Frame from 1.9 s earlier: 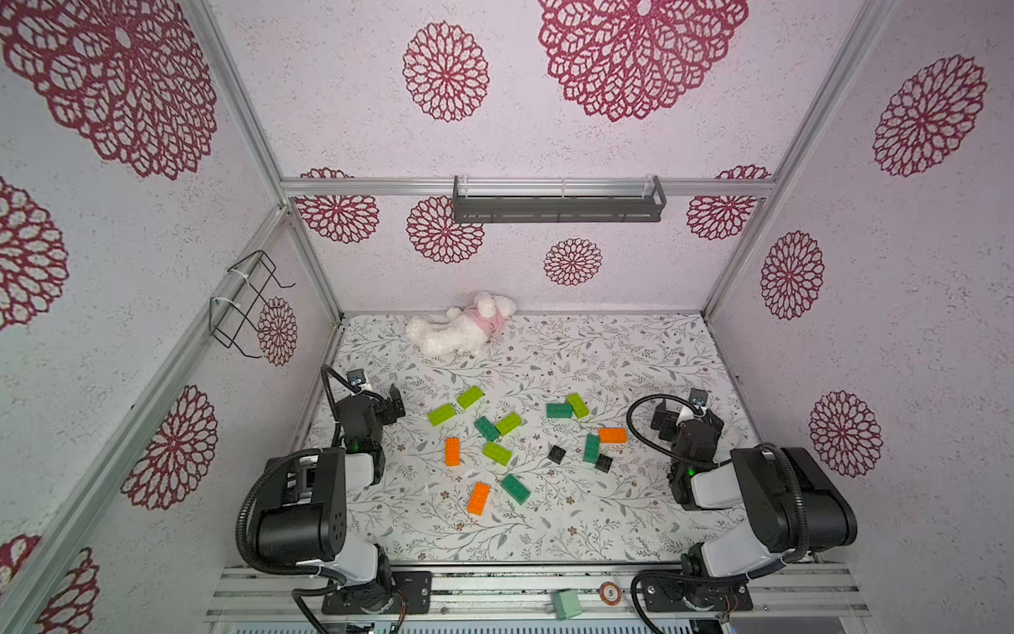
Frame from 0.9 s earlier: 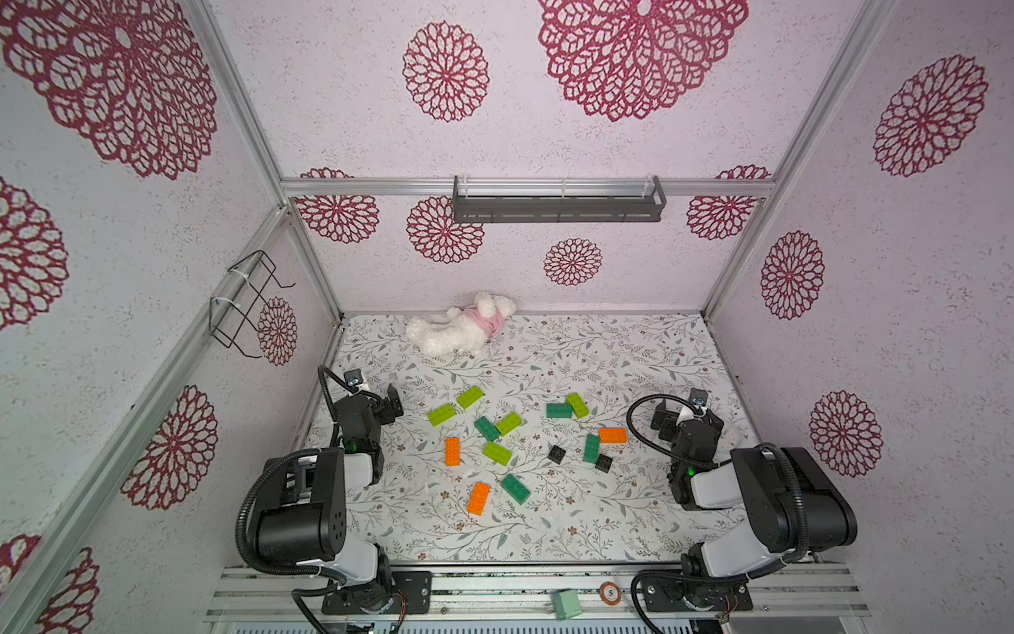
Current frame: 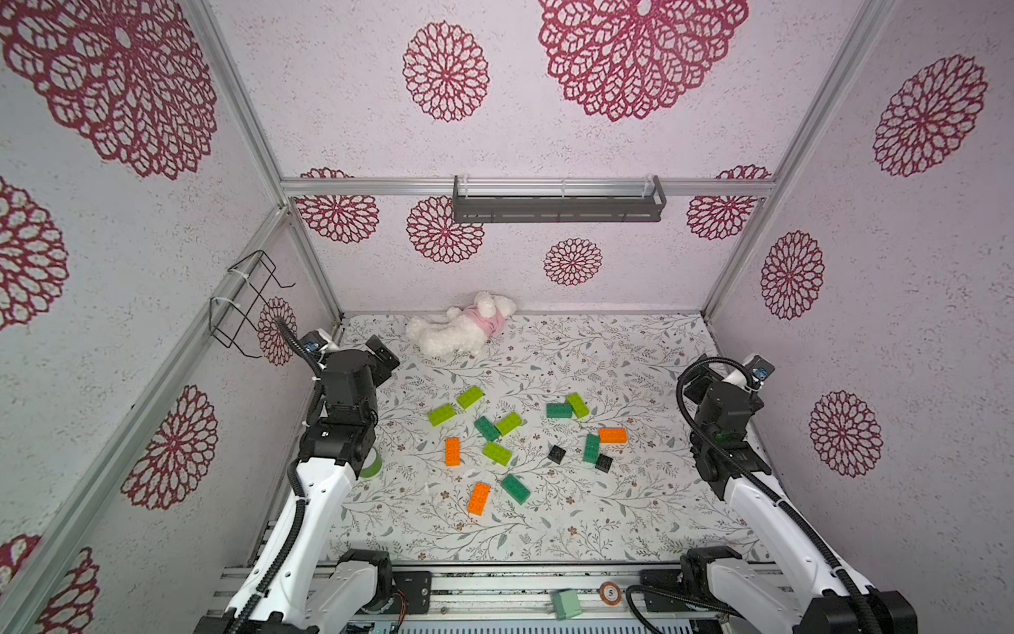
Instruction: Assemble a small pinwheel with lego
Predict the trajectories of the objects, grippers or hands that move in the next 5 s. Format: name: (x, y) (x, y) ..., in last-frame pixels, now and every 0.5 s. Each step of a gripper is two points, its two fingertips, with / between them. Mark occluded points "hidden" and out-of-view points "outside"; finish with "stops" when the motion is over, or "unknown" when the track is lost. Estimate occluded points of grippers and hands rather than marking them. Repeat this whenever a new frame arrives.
robot's left gripper: (339, 368)/(375, 339) (446, 389)/(483, 386) (447, 397)/(486, 401) (446, 401)/(485, 406) (445, 401)/(484, 406) (445, 401)/(484, 406) (445, 401)/(484, 406) (445, 402)/(485, 406) (445, 401)/(484, 406) (452, 406)/(490, 413) (482, 425)/(518, 441)
robot's right gripper: (702, 356)/(742, 384) (595, 392)/(632, 391) (550, 409)/(577, 400) (529, 404)/(559, 396) (540, 419)/(566, 413) (542, 415)/(561, 408) (543, 419)/(554, 414) (544, 393)/(555, 391) (540, 399)/(561, 398) (563, 400)/(588, 401) (580, 435)/(606, 440)

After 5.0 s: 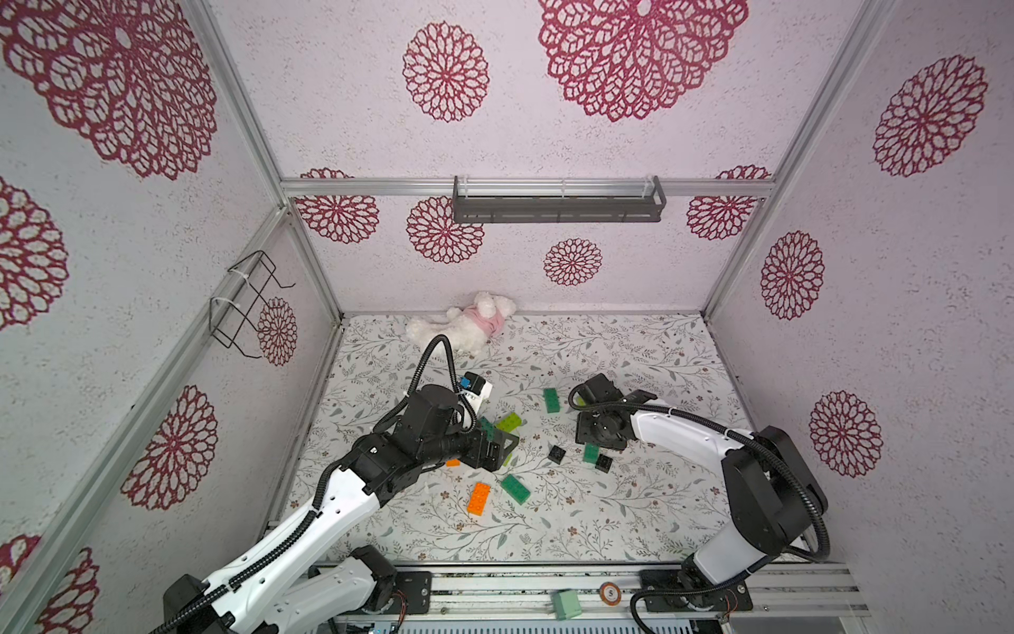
dark green lego brick: (591, 449) (591, 449) (586, 444) (562, 426) stops
robot's left gripper: (482, 425)/(518, 441) (483, 426)/(518, 442) (475, 421)/(512, 437) (471, 419)/(509, 435) (471, 419)/(509, 435) (471, 419)/(509, 435) (470, 419)/(508, 435) (468, 417)/(506, 434) (483, 413)/(518, 429) (494, 394)/(526, 410) (492, 405)/(524, 420)
robot's right gripper: (580, 435)/(606, 440) (580, 438)/(599, 443) (579, 434)/(591, 436) (555, 419)/(567, 419) (549, 417)/(561, 417) (548, 416)/(562, 415) (547, 415)/(564, 413) (544, 400)/(572, 397) (575, 403)/(600, 402) stops

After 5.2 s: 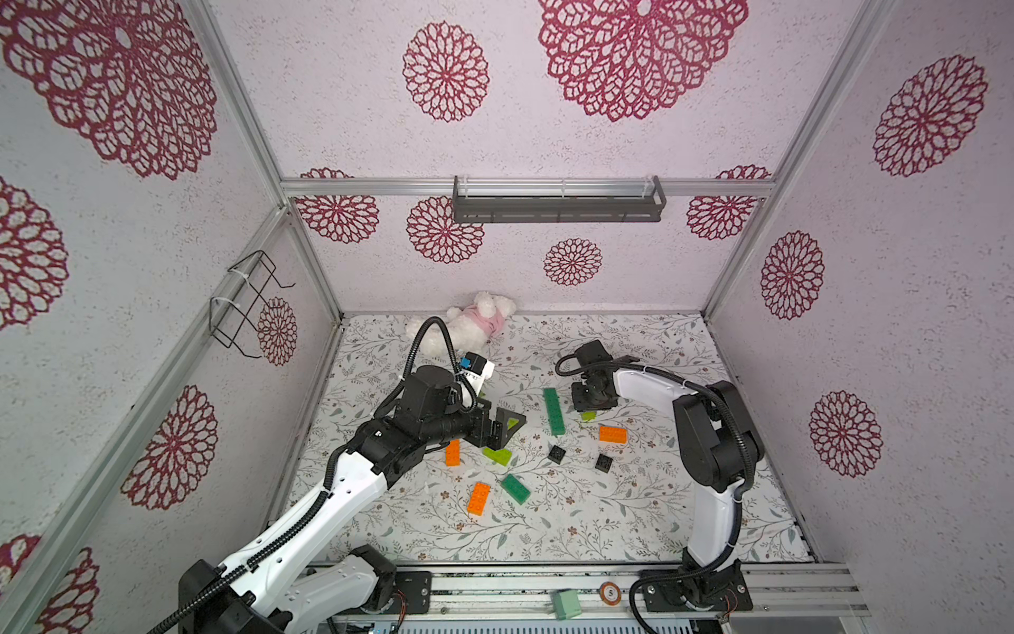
lime green lego brick: (586, 409) (584, 409) (583, 409) (581, 410) (580, 412) (579, 411) (570, 408) stops
robot's right gripper: (578, 404)/(593, 403) (579, 404)/(592, 403) (573, 400)/(585, 398) (573, 406)/(588, 404) (572, 406)/(590, 405) (573, 409)/(587, 408) (566, 406)/(578, 405) (555, 401)/(567, 400) stops

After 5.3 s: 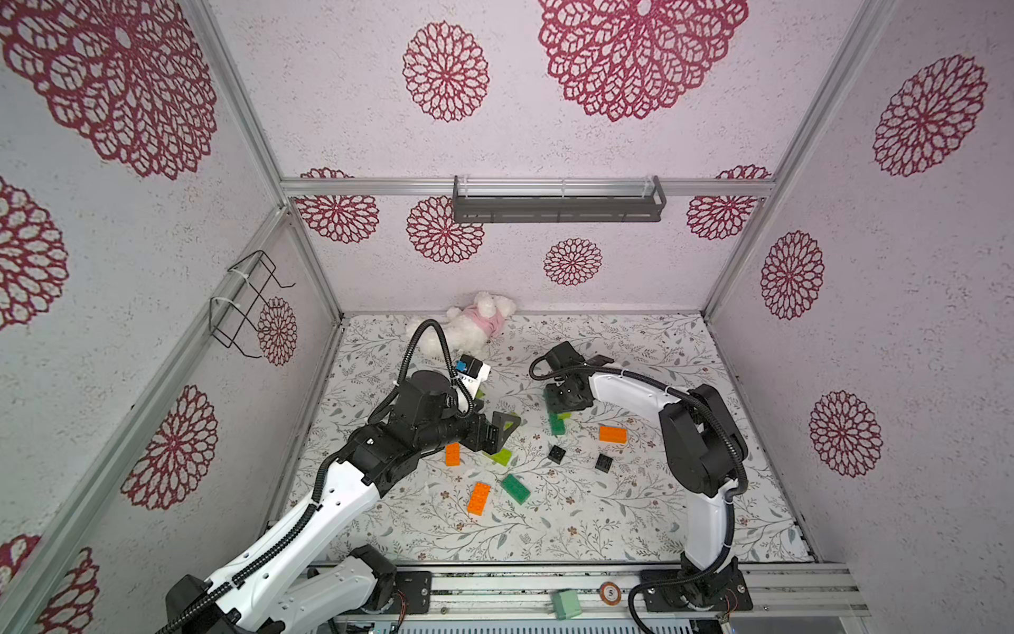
dark green lego brick: (551, 399) (551, 399) hidden hidden hidden hidden hidden hidden (577, 404) (577, 404) hidden
dark green lego brick: (556, 423) (556, 423) (556, 423) (556, 423) (556, 423) (559, 425) (559, 425) (568, 426) (579, 428) stops
lime green lego brick: (562, 409) (562, 408) (561, 407) (560, 406) (559, 407) (562, 409) (564, 409) (574, 410) (585, 412) stops
robot's left gripper: (485, 405)/(520, 422) (485, 405)/(520, 422) (485, 406)/(520, 422) (485, 407)/(520, 424) (485, 407)/(520, 424) (485, 408)/(520, 426) (485, 408)/(519, 425) (482, 407)/(517, 424) (483, 411)/(520, 432) (487, 421)/(523, 444) (480, 415)/(520, 426)
robot's right gripper: (554, 406)/(566, 404) (553, 406)/(565, 404) (553, 406)/(565, 404) (553, 405)/(565, 404) (555, 405)/(567, 403) (556, 406)/(568, 404) (556, 407)/(568, 405) (557, 406)/(569, 404) (579, 410)/(591, 409) stops

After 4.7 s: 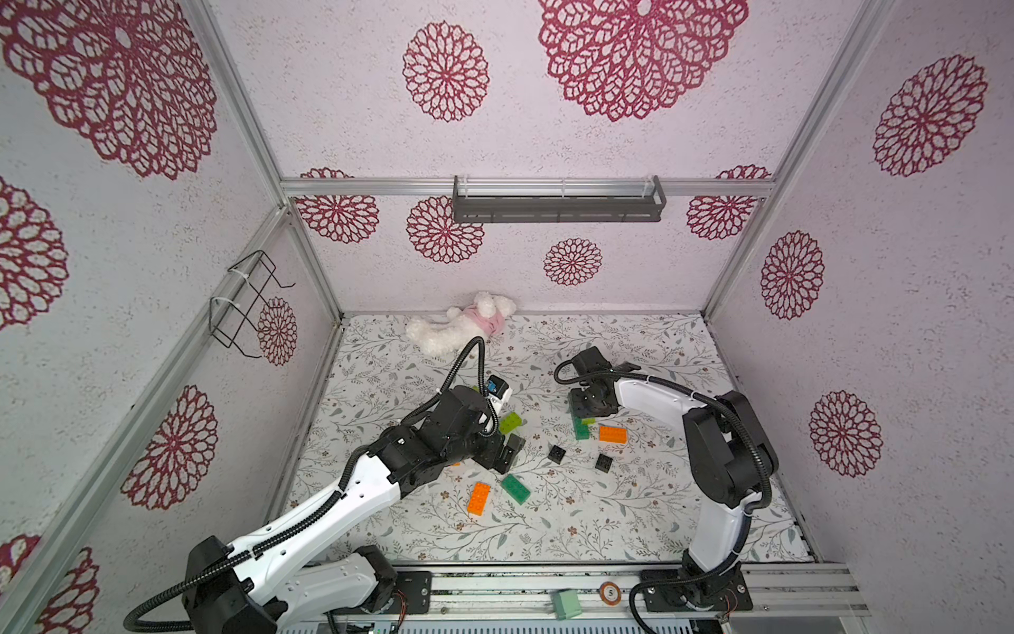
dark green lego brick: hidden hidden hidden (486, 428) (486, 428) (486, 424) (486, 407) (486, 409) hidden hidden hidden
robot's left gripper: (487, 421)/(523, 444) (473, 422)/(513, 421) (470, 433)/(500, 420) (471, 427)/(492, 415) (476, 423)/(490, 416) (477, 424)/(489, 419) (481, 400)/(494, 399) (477, 406)/(502, 406) (478, 410)/(498, 408) (481, 412)/(494, 411) (484, 399)/(497, 399)
robot's right gripper: (579, 410)/(591, 409) (571, 409)/(595, 408) (563, 395)/(596, 394) (564, 401)/(600, 401) (563, 403)/(599, 402) (561, 404)/(596, 403) (558, 404)/(593, 405) (556, 405)/(590, 407) (552, 408)/(585, 410) (554, 404)/(587, 408) (564, 399)/(596, 405)

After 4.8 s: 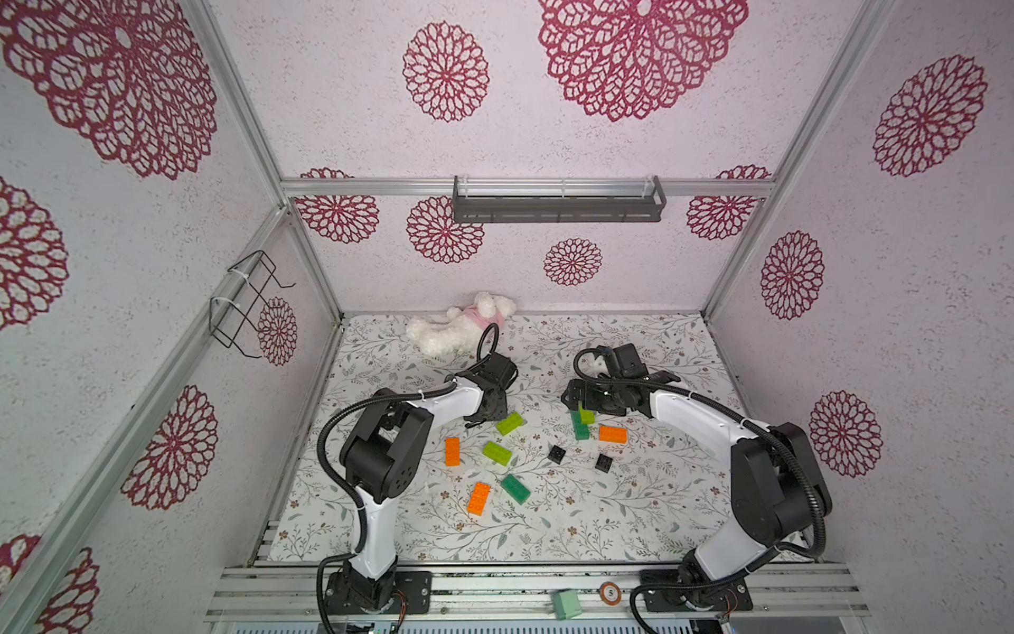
dark green lego brick: hidden (512, 393) (539, 409) (549, 414) (558, 418) stops
robot's left gripper: (481, 412)/(493, 411) (503, 402)/(515, 407) (529, 414)/(538, 422) (544, 421)/(551, 430) (545, 419)/(551, 429) (548, 415)/(553, 426) (554, 413)/(558, 424) stops
robot's right gripper: (563, 399)/(596, 404) (560, 407)/(592, 413) (552, 406)/(583, 414) (580, 397)/(597, 403) (586, 404)/(592, 406) (587, 408)/(590, 410) (588, 407)/(590, 408) (588, 408)/(589, 409) (586, 411)/(587, 411) (580, 409)/(581, 409) (573, 414)/(574, 414)

